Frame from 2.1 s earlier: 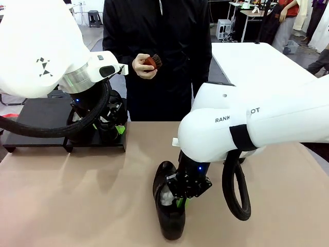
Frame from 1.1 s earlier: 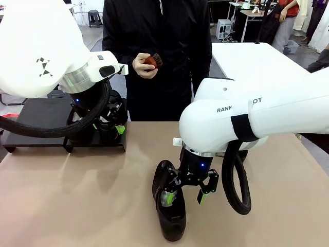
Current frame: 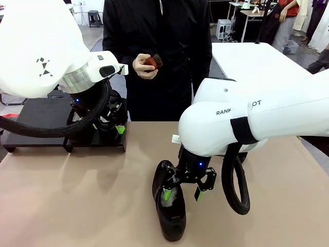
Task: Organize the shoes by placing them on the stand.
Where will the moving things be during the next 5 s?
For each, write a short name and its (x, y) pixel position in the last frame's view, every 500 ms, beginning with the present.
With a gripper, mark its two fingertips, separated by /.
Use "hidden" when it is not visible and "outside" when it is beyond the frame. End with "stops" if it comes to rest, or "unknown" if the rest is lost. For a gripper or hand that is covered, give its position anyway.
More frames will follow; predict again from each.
robot's left gripper: (122, 130)/(101, 125) (122, 130)/(101, 125) (138, 140)/(113, 137) (140, 154)/(113, 151) (162, 198)/(133, 198) (172, 198)/(144, 199) (189, 188)/(161, 189) (203, 191)/(176, 192) (206, 206)/(180, 207) (200, 208)/(177, 208) (191, 207)/(183, 207)
robot's right gripper: (196, 200)/(167, 198) (234, 181)/(203, 180) (279, 177)/(246, 169) stops

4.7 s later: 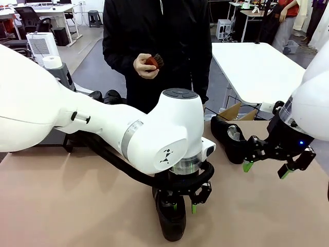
black leather shoe: (169, 201) (170, 200) (168, 199) (131, 155) (103, 124) (89, 110) (34, 89) (33, 93) (31, 96) (29, 98) (32, 106)
robot's left gripper: (195, 208)/(178, 208) (187, 206)/(185, 206) (183, 206)/(182, 206) (159, 172)/(158, 172) (111, 130)/(110, 130) (94, 117)/(93, 117) (39, 92)/(38, 91) (37, 100)/(36, 100) (36, 107)/(35, 107) (31, 105)/(30, 105) (35, 113)/(34, 113)

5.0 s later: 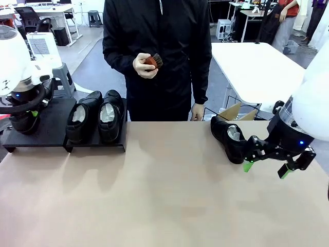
black leather shoe: (32, 106) (29, 111) (29, 113) stops
robot's left gripper: (35, 113)/(34, 113) (32, 118)/(31, 118) (31, 120)/(30, 120) (33, 122)/(19, 121) (34, 112)/(12, 110) (35, 113)/(13, 112) (35, 113)/(13, 112) (35, 113)/(13, 112) (35, 113)/(13, 111) (36, 111)/(13, 109) (34, 98)/(9, 97)
robot's right gripper: (279, 177)/(247, 169) (279, 177)/(247, 169) (279, 177)/(247, 169) (279, 177)/(247, 169) (279, 177)/(247, 169) (279, 177)/(247, 169) (279, 177)/(247, 169) (280, 178)/(247, 171) (300, 153)/(268, 152) (301, 154)/(268, 152) (288, 133)/(261, 130)

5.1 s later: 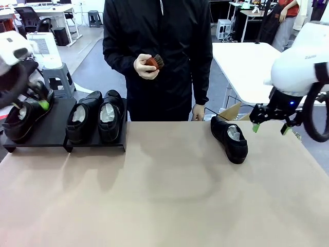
black leather shoe: (229, 140) (229, 140) (229, 140) (229, 140) (229, 140) (229, 140) (229, 140) (230, 140) (233, 134) (234, 136) (208, 142)
robot's left gripper: (44, 105)/(21, 104) (60, 138)/(39, 136) stops
robot's right gripper: (283, 133)/(257, 130) (284, 133)/(258, 131) (253, 127)/(231, 126) (241, 131)/(219, 132) (238, 139)/(217, 141) (234, 143)/(216, 145) (228, 144)/(221, 145) (227, 144)/(226, 144) (229, 137)/(228, 137) (229, 139)/(228, 139) (205, 147)/(204, 147)

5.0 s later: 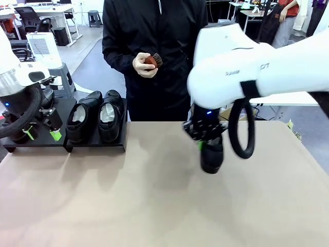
black leather shoe: (208, 142) (177, 171) (178, 180) (179, 183) stops
robot's left gripper: (57, 138)/(37, 136) (58, 138)/(37, 136) (57, 138)/(37, 136) (57, 138)/(37, 136) (57, 138)/(37, 136) (57, 138)/(37, 136) (57, 138)/(37, 136) (57, 138)/(37, 136) (70, 139)/(49, 140) (98, 146)/(76, 150) (151, 170)/(128, 172)
robot's right gripper: (205, 147)/(204, 147) (169, 176)/(168, 176) (172, 189)/(171, 189) (176, 191)/(163, 191) (181, 187)/(155, 186) (183, 187)/(154, 186) (183, 187)/(154, 186) (226, 151)/(193, 151) (309, 164)/(270, 156) (314, 172)/(274, 161) (313, 171)/(274, 161)

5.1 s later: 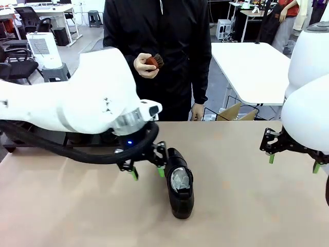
black leather shoe: (179, 183) (179, 183) (179, 183) (179, 183) (179, 183) (179, 183) (171, 176) (153, 158) (134, 140) (112, 121) (75, 97)
robot's left gripper: (161, 173)/(138, 176) (169, 166)/(147, 170) (180, 179)/(157, 180) (176, 185)/(154, 186) (179, 186)/(158, 187) (176, 187)/(168, 188) (172, 188)/(171, 188) (172, 183)/(170, 183) (123, 144)/(122, 144) (115, 139)/(114, 139) (56, 101)/(55, 101)

